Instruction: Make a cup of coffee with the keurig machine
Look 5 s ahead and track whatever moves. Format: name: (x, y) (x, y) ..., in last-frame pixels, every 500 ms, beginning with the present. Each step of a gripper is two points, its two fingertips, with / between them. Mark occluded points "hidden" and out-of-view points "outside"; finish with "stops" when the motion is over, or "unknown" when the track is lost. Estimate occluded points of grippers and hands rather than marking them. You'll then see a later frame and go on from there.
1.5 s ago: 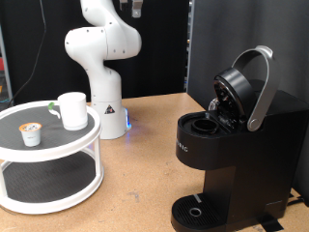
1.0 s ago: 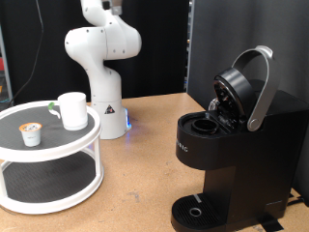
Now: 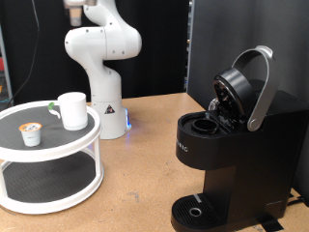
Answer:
robot gripper: (76, 25)/(73, 18) (56, 32)/(56, 25) (36, 39)/(38, 31) (25, 47)/(29, 38) (28, 64)/(32, 55) (31, 92)/(35, 81) (31, 110)/(35, 98) (30, 121)/(34, 109) (31, 126)/(34, 114) (31, 132)/(34, 119) (31, 136)/(34, 124)

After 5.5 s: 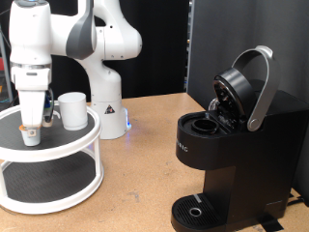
white coffee pod with orange rim: (31, 134) (30, 126) (34, 104) (54, 103) (75, 101) (106, 96) (129, 90) (150, 81) (164, 71) (171, 77) (179, 84)
robot gripper: (32, 135)/(33, 128) (31, 126)/(32, 119) (34, 104)/(35, 99) (53, 103)/(55, 98) (73, 101)/(78, 95) (102, 96)/(108, 90) (126, 88)/(130, 83) (151, 78)/(148, 74) (166, 68)/(160, 64) (174, 76)/(166, 72) (183, 83)/(173, 78)

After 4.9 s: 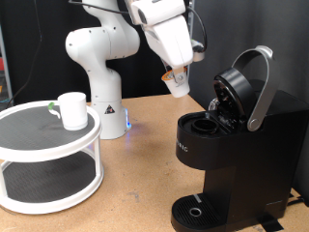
white coffee pod with orange rim: (177, 83) (186, 89) (197, 93) (202, 103) (202, 114) (203, 121) (205, 125) stops
robot gripper: (181, 82)/(171, 77) (191, 88)/(181, 83) (202, 92)/(192, 86) (207, 102)/(197, 95) (207, 115)/(196, 107) (209, 123)/(198, 114) (211, 130)/(195, 115) (206, 122)/(189, 106) (196, 110)/(180, 95) (190, 95)/(174, 82) (185, 72)/(170, 61)

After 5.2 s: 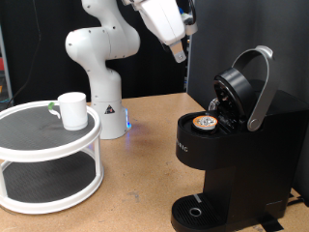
black Keurig lid with silver handle: (245, 89) (245, 89) (245, 89) (245, 89) (245, 89) (245, 89) (245, 89) (243, 90) (233, 97) (224, 103) (217, 113)
robot gripper: (182, 61)/(167, 50) (211, 57)/(192, 48) (240, 54)/(216, 45) (264, 48)/(239, 42) (268, 45)/(256, 44) (275, 43)/(269, 43) (277, 45)/(272, 44) (268, 53)/(263, 51) (241, 62)/(236, 60) (213, 71)/(209, 69) (187, 99)/(183, 97)

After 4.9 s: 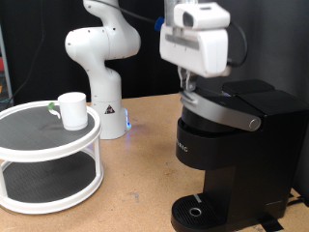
robot gripper: (190, 91)/(186, 89) (175, 119)/(172, 117) (171, 125)/(167, 122) (173, 120)/(170, 118) (177, 106)/(173, 104) (178, 91)/(174, 89) (170, 88)/(167, 86) (161, 82)/(159, 80) (153, 78)/(152, 76) (140, 68)/(140, 66) (129, 60)/(129, 59)

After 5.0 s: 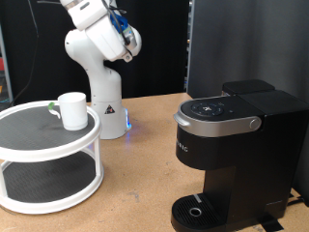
robot gripper: (129, 60)/(129, 59) (117, 65)/(120, 61) (102, 51)/(105, 47) (94, 50)/(96, 46) (76, 46)/(79, 42) (61, 41)/(64, 38) (54, 39)/(56, 35) (51, 45)/(54, 40) (48, 60)/(51, 55) (48, 74)/(51, 68) (49, 89)/(55, 80)

